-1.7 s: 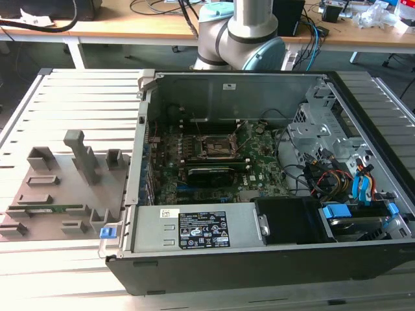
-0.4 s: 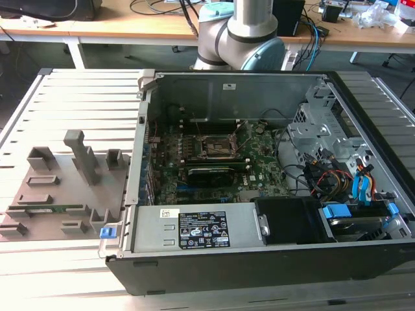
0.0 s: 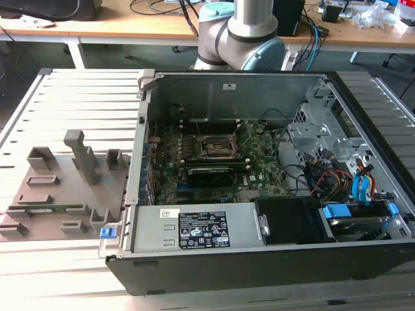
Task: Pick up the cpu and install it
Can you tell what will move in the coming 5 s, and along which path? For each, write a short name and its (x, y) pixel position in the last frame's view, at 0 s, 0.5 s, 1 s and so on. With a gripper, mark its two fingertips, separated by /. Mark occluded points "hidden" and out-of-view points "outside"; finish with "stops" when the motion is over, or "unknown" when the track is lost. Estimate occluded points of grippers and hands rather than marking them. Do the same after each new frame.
square silver CPU chip: hidden (1, 105) (7, 105) (19, 106) (34, 106) (54, 106) (72, 105) (88, 105) (103, 105) (118, 104) (135, 104)
gripper: outside (6, 115)/outside (22, 115)/outside (36, 115)/(6, 116) (48, 115)/(17, 116) (66, 115)/(36, 116) (86, 115)/(56, 116) (102, 115)/(73, 116) (116, 115)/(87, 116) (132, 115)/(103, 116) (146, 115)/(118, 116)

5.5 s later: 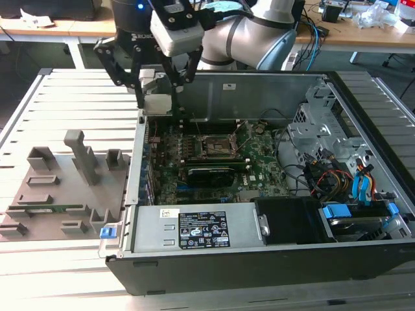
square silver CPU chip: (158, 104) (179, 100) (197, 98) (213, 98) (217, 102) (222, 106) (224, 107) (227, 108) (227, 111) (227, 114) (226, 115)
gripper: (162, 114)/(134, 115) (185, 112)/(157, 113) (207, 105)/(181, 105) (223, 107)/(198, 108) (228, 112)/(204, 113) (232, 117)/(208, 117) (232, 114)/(209, 114) (236, 115)/(214, 116) (236, 119)/(214, 119) (235, 123)/(214, 124) (235, 124)/(214, 124)

